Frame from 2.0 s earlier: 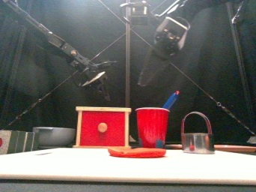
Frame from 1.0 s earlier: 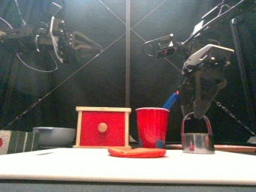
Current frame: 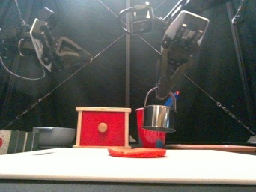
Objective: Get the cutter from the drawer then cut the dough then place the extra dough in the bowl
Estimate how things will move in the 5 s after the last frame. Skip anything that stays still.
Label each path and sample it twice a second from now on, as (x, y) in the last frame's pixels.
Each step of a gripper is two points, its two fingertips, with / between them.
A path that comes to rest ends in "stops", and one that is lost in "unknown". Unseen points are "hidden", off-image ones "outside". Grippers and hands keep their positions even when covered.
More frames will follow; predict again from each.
metal dough cutter with handle: (160, 113) (141, 123) (138, 128) stops
left gripper: (93, 57)/(91, 61) (88, 66)/(87, 69) (87, 69)/(85, 73) (86, 71)/(85, 75) (97, 73)/(97, 84) (120, 77)/(117, 89) (132, 102)/(124, 110) (133, 110)/(125, 117) (136, 110)/(128, 117) stops
right gripper: (161, 99)/(159, 97) (143, 107)/(141, 105) (139, 111)/(136, 109) (138, 112)/(135, 111) (138, 95)/(133, 103) (174, 65)/(156, 83) (164, 99)/(152, 110) (162, 98)/(151, 110) (152, 104)/(144, 115) (153, 111)/(145, 118) (148, 116)/(145, 118)

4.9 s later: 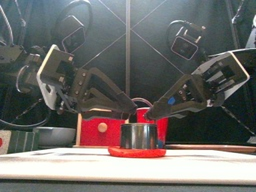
metal dough cutter with handle: (139, 129) (139, 130) (139, 132) (140, 135) (140, 136) (137, 136) (129, 135) (128, 134) (130, 134) (131, 133) (133, 134)
flat red dough: (137, 152) (137, 153) (137, 153) (138, 154) (138, 154) (134, 154) (126, 154) (125, 154) (128, 154) (129, 153) (130, 154)
left gripper: (137, 109)/(129, 116) (134, 115)/(129, 119) (133, 120)/(129, 123) (135, 126)/(131, 128) (136, 128)/(132, 130) (133, 127)/(129, 129) (135, 109)/(131, 112) (128, 97)/(125, 102) (113, 97)/(111, 102) (104, 113)/(102, 116) (105, 135)/(102, 138)
right gripper: (148, 115)/(145, 117) (146, 120)/(143, 121) (145, 123)/(142, 124) (144, 127)/(142, 128) (144, 129)/(142, 129) (140, 129)/(138, 129) (135, 128)/(132, 128) (137, 127)/(131, 127) (142, 125)/(132, 125) (137, 116)/(127, 115) (141, 113)/(129, 112)

